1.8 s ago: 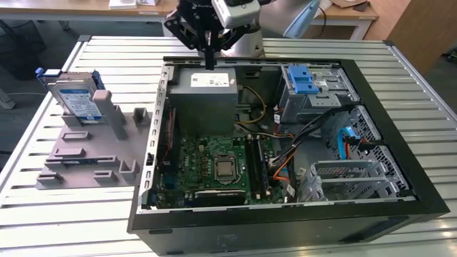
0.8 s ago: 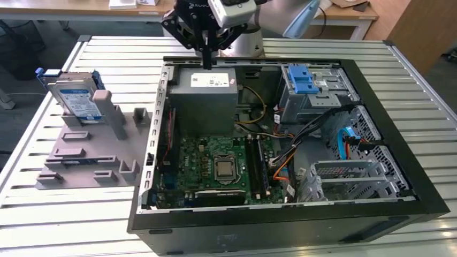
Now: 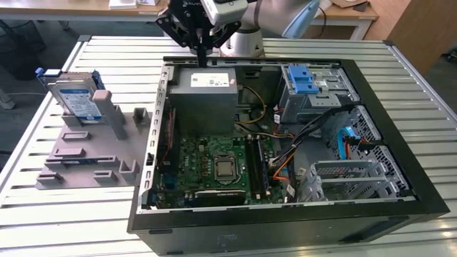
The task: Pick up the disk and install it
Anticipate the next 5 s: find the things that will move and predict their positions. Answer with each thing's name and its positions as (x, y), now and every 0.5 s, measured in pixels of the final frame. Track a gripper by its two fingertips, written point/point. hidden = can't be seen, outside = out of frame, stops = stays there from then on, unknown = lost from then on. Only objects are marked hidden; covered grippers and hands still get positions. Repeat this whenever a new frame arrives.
black robot gripper: (201, 67)/(205, 67) (201, 67)/(205, 67) (199, 67)/(203, 67) (196, 67)/(200, 67) (193, 67)/(197, 67) (190, 67)/(194, 67) (187, 67)/(192, 67) (185, 67)/(189, 67) (182, 67)/(186, 67) (179, 66)/(183, 66) (175, 66)/(179, 66)

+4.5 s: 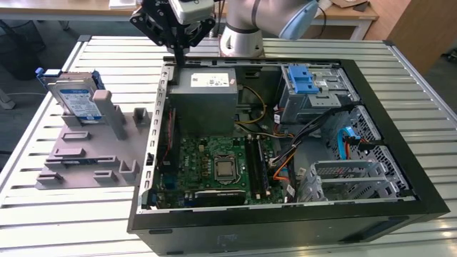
black robot gripper: (179, 66)/(183, 66) (175, 66)/(179, 66) (171, 66)/(176, 66) (167, 65)/(172, 65) (163, 65)/(168, 65) (159, 65)/(164, 65) (155, 64)/(160, 64) (151, 64)/(155, 64) (147, 64)/(151, 64) (144, 64)/(148, 64) (141, 64)/(145, 64)

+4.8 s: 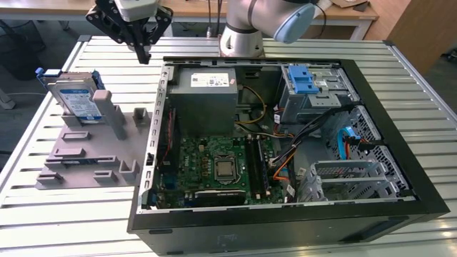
black robot gripper: (142, 64)/(146, 64) (139, 64)/(143, 64) (136, 64)/(140, 64) (133, 64)/(137, 64) (129, 63)/(134, 63) (126, 63)/(130, 63) (122, 62)/(127, 62) (119, 62)/(123, 62) (116, 61)/(120, 61) (113, 61)/(117, 61) (110, 61)/(114, 61)

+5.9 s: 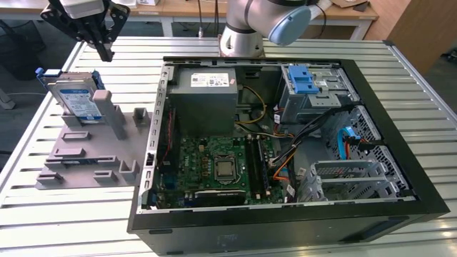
black robot gripper: (104, 61)/(109, 61) (102, 61)/(106, 61) (99, 61)/(103, 61) (96, 61)/(101, 61) (93, 61)/(98, 61) (89, 61)/(94, 61) (85, 61)/(90, 61) (80, 61)/(85, 61) (76, 61)/(81, 61) (73, 62)/(78, 62) (69, 62)/(74, 62)

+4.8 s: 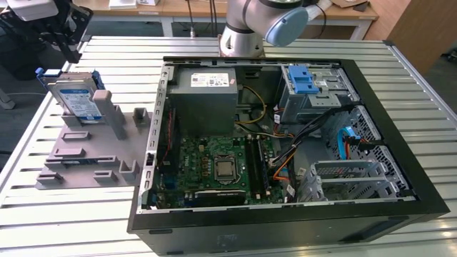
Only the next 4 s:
black robot gripper: (71, 62)/(76, 62) (66, 62)/(71, 62) (62, 63)/(67, 63) (57, 63)/(62, 63) (52, 64)/(57, 64) (47, 64)/(52, 64) (42, 64)/(47, 64) stops

